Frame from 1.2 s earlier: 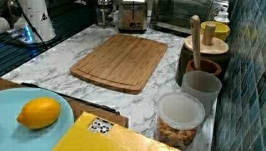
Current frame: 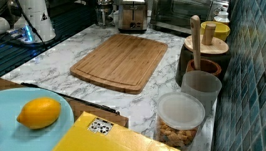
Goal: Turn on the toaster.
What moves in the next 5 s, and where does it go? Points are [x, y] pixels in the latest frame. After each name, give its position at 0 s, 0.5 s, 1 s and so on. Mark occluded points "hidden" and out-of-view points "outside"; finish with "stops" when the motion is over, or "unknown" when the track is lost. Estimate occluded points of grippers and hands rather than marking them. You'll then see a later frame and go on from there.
black toaster lever: [134, 8] [134, 8] [134, 8] [134, 8] [134, 8] [134, 10] [133, 12] [133, 14] [133, 15] [133, 17] [133, 18]

